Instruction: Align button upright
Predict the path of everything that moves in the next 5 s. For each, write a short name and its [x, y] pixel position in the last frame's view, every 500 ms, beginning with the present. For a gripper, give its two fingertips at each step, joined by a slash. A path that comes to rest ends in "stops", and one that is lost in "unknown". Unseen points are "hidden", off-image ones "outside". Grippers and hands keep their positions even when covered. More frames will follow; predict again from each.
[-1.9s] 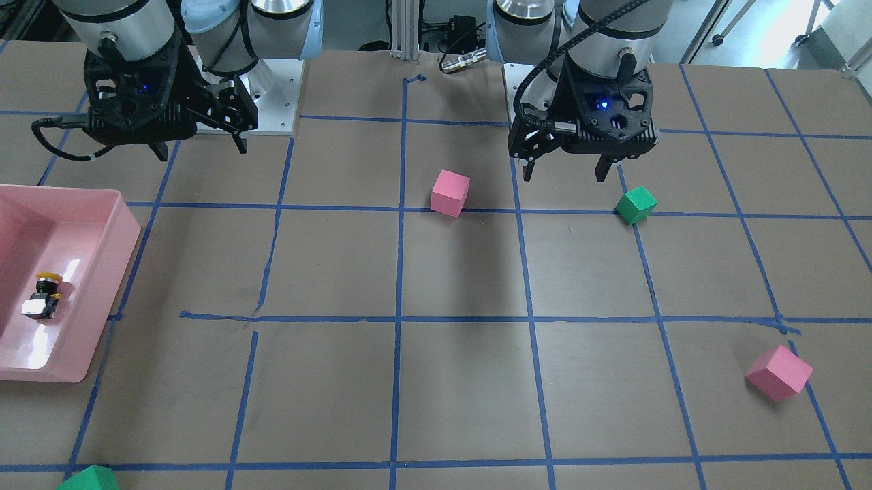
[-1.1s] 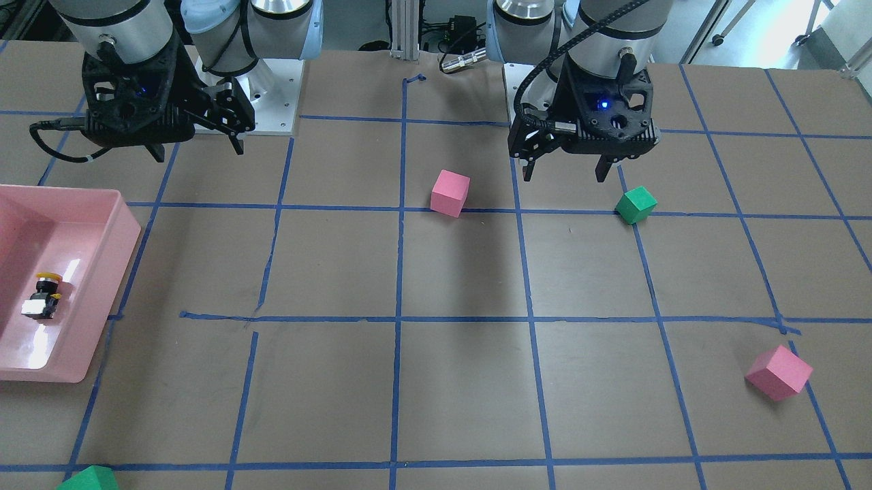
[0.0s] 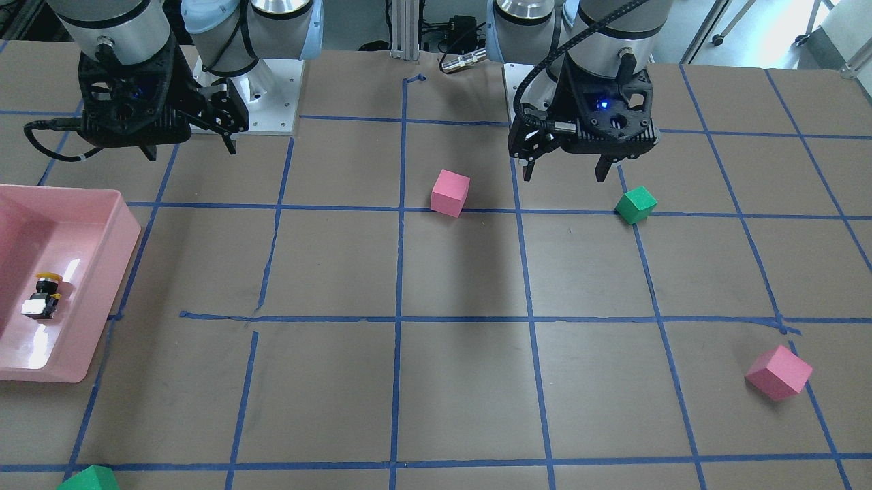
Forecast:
yellow-capped push button: [42, 297] [42, 297] [42, 297] [42, 297] [42, 297] [42, 297] [42, 297] [42, 297] [42, 297] [30, 293] [20, 289]
robot's right gripper: [231, 149]/[158, 154] [230, 149]/[157, 154] [197, 161]/[120, 165] [88, 200]/[9, 200] [44, 249]/outside [38, 262]/outside [39, 278]/outside [55, 282]/outside [64, 281]/[13, 282] [50, 281]/[27, 280] [26, 265]/[0, 264]

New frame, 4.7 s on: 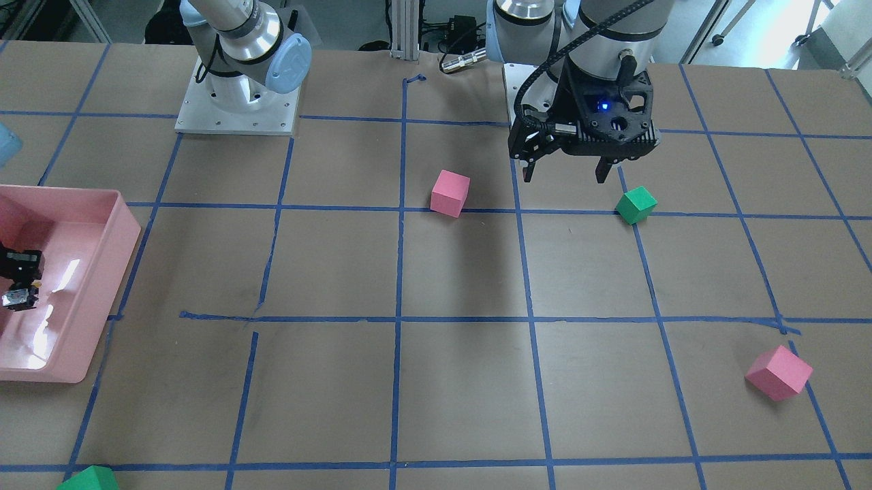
yellow-capped push button: [22, 290] [19, 289] [63, 301] [203, 338] [343, 376] [388, 379] [413, 375] stops
robot's right gripper: [38, 273]/[14, 272] [21, 262]/outside [75, 281]/[45, 279] [243, 324]/[217, 320] [365, 357]/[343, 351] [414, 363]/[393, 358] [423, 358]/[402, 354] [425, 354]/[400, 351] [429, 332]/[376, 330] [348, 289]/[290, 288] [250, 270]/[187, 274]

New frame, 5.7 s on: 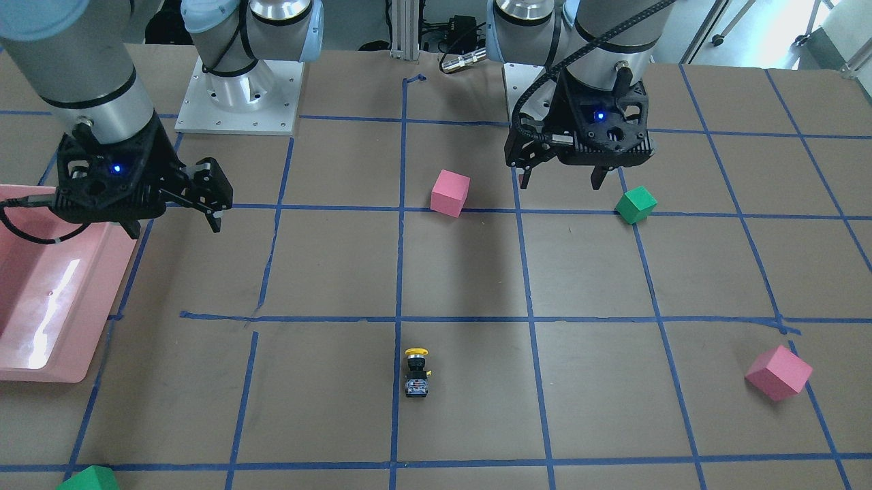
yellow-capped push button: [416, 374] [416, 374] [416, 374] [416, 374] [416, 374] [416, 374] [414, 374] [413, 374] [419, 373] [409, 342] [399, 315]
robot's left gripper: [588, 185]/[522, 186] [558, 236]/[495, 237] [515, 286]/[459, 282] [483, 317]/[431, 314] [459, 337]/[410, 335] [443, 344]/[393, 343] [428, 355]/[402, 353] [425, 356]/[402, 354] [431, 356]/[407, 354] [430, 317]/[406, 317] [394, 290]/[376, 302]
robot's right gripper: [212, 224]/[137, 229] [198, 202]/[119, 200] [209, 204]/[131, 203] [218, 191]/[141, 190] [233, 169]/[161, 170] stops

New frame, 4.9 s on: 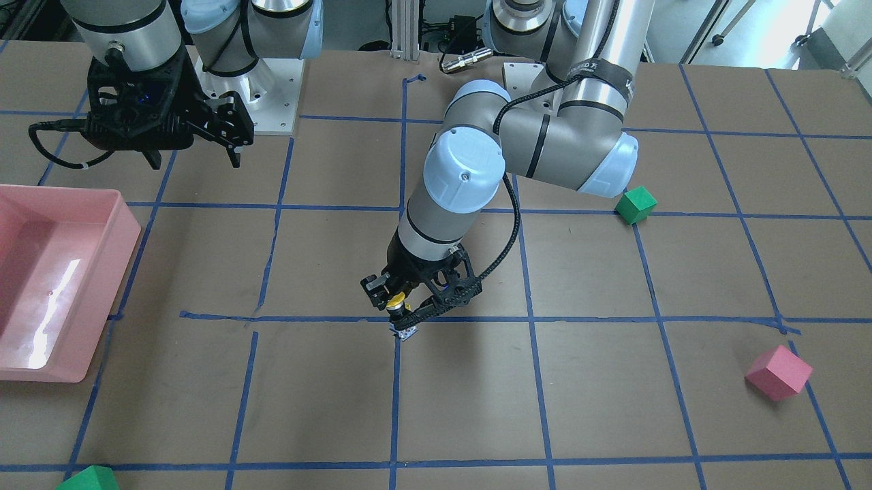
yellow-capped push button: [401, 317] [396, 309] [391, 301] stops
robot's left gripper: [403, 295]/[383, 304] [389, 283]/[374, 298] [391, 282]/[378, 297] [393, 283]/[379, 300] [427, 284]/[395, 320] [496, 288]/[450, 309] [581, 253]/[522, 254] [591, 182]/[528, 180] [594, 161]/[529, 158] [608, 178]/[542, 175] [636, 193]/[567, 194]

